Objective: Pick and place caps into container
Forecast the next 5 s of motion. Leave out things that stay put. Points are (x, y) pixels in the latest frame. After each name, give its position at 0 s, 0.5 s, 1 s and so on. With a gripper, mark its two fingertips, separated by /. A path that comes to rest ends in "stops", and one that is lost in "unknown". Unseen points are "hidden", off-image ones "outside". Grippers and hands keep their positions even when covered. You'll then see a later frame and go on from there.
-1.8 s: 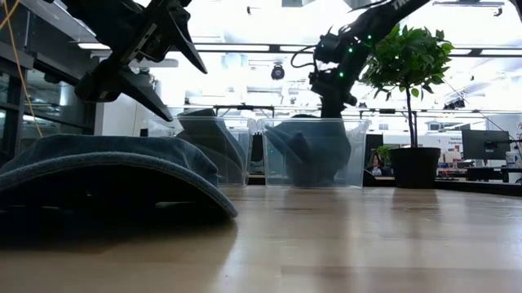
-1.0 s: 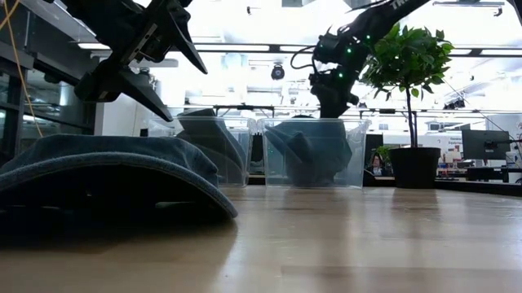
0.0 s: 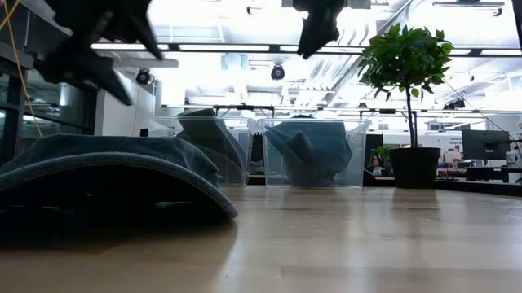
blue denim cap: (102, 179) (102, 179) (102, 179) (102, 179) (102, 179) (135, 181) (247, 181) (277, 181) stops
robot's left gripper: (136, 93)/(162, 60) (37, 95)/(62, 61) outside outside outside (1, 205)/(1, 205) (186, 178)/(186, 178) (249, 145)/(249, 145) (226, 120)/(226, 120) (200, 91)/(200, 91) (249, 123)/(249, 123)
robot's right gripper: (298, 56)/(304, 60) (288, 28)/(293, 37) (286, 2)/(293, 14) outside/(294, 10) (303, 10)/(311, 18) outside/(350, 3) outside/(396, 6) (382, 50)/(388, 66) (376, 85)/(380, 101) (366, 81)/(370, 96) (361, 86)/(366, 99)

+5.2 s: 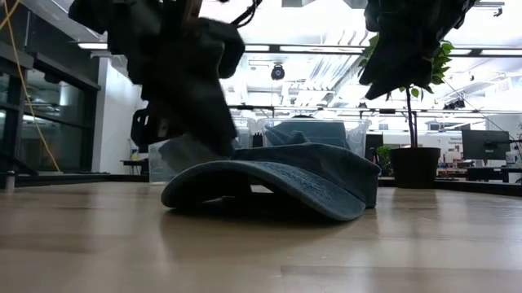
blue denim cap: (277, 181) (292, 181) (309, 182) (310, 179) (310, 179) (310, 179) (308, 179) (313, 177) (321, 119) (330, 36) (336, 10)
robot's left gripper: (235, 142)/(235, 142) (247, 188)/(247, 188) (271, 179)/(271, 179) (271, 165)/(271, 165) (241, 167)/(241, 167) (221, 173)/(221, 173) (209, 176)/(209, 176) (196, 178)/(196, 178) (184, 156)/(185, 156) (240, 96)/(246, 93) (291, 37)/(305, 28)
robot's right gripper: (360, 86)/(366, 99) (361, 86)/(366, 99) (363, 86)/(367, 100) (342, 110)/(341, 114) (351, 140)/(342, 143) (354, 174)/(343, 171) (349, 184)/(339, 182) (345, 184)/(345, 184) (354, 117)/(354, 117) (374, 3)/(374, 3) outside

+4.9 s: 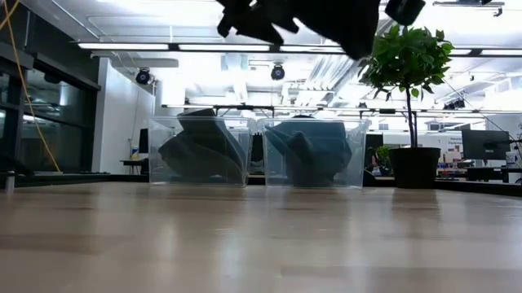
blue denim cap: (336, 10) hidden hidden hidden hidden hidden hidden (315, 0) stops
robot's left gripper: (285, 42)/(297, 34) (311, 6)/outside outside outside outside outside outside outside outside outside outside

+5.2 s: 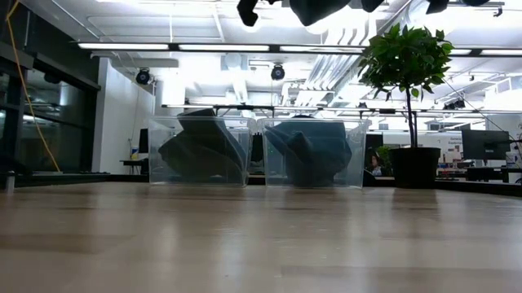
blue denim cap: (316, 0) (318, 2) (316, 7) (316, 10) (316, 13) (317, 14) (317, 13) (318, 13) (326, 34) (314, 68) (306, 96)
robot's left gripper: outside outside (290, 5)/(290, 5) (288, 16)/(288, 16) (291, 24)/(291, 24) (296, 21)/(296, 21) (298, 22)/(298, 22) (299, 22)/(299, 22) (281, 30)/(293, 13) (266, 16)/outside (264, 27)/(273, 7)
robot's right gripper: outside outside outside outside outside outside outside outside (323, 17)/(324, 17) (314, 50)/(315, 50) (304, 79)/(305, 79)

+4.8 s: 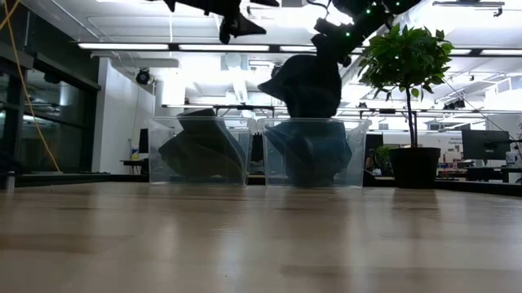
blue denim cap: (307, 88) (304, 107) (311, 118) (314, 132) (314, 142) stops
robot's left gripper: (268, 27)/(279, 6) (258, 28)/(264, 7) (253, 29)/(255, 7) (254, 24)/(255, 2) (254, 24)/(255, 2) (254, 25)/(255, 3) (254, 26)/(255, 4) (254, 28)/(255, 6) (248, 29)/(249, 10) (229, 35)/(229, 25) (201, 43)/(201, 36)
robot's right gripper: (306, 74)/(307, 74) (303, 93)/(303, 93) (314, 107)/(314, 107) (318, 124)/(318, 124) (319, 137)/(323, 137) (313, 124)/(320, 123) (319, 124)/(326, 122) (322, 105)/(329, 104) (314, 53)/(319, 59) (332, 37)/(336, 50) (360, 36)/(361, 49)

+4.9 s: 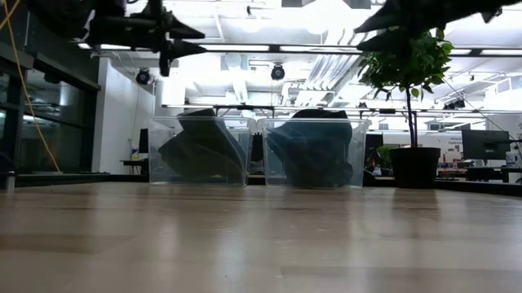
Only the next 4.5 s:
robot's left gripper: (207, 41)/(207, 34) (198, 57)/(198, 50) (185, 75)/(186, 67) (160, 71)/(161, 64) (151, 69)/(152, 62) (153, 59)/(153, 55) (152, 76)/(152, 76) (136, 43)/(136, 43) (137, 56)/(137, 56) (137, 64)/(137, 64)
robot's right gripper: (351, 31)/(353, 47) (374, 49)/(373, 52) (378, 64)/(378, 64) (395, 63)/(395, 63) (398, 59)/(398, 59) (401, 73)/(401, 73) (403, 79)/(403, 79) stops

